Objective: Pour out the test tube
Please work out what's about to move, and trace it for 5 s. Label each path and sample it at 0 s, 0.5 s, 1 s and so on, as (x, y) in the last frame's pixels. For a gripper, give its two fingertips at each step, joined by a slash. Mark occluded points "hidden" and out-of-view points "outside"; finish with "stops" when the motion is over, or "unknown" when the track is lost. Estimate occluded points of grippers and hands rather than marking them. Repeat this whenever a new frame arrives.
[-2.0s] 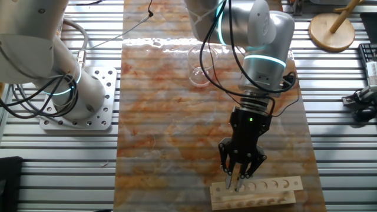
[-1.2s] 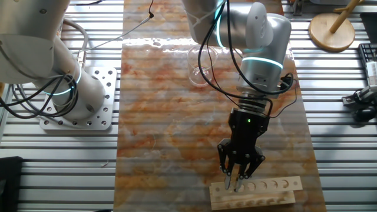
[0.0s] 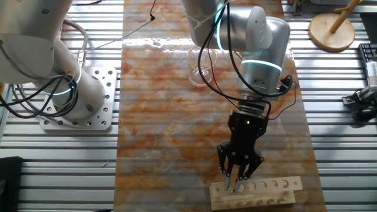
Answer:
gripper: (229, 189)/(234, 190) (229, 189)/(235, 191) (225, 187)/(239, 191) (228, 189)/(243, 193) (232, 188)/(248, 192) (237, 184)/(254, 188) (242, 174)/(260, 178) (241, 162)/(256, 167) (246, 157)/(246, 157) (246, 152)/(246, 152) (247, 144)/(247, 144)

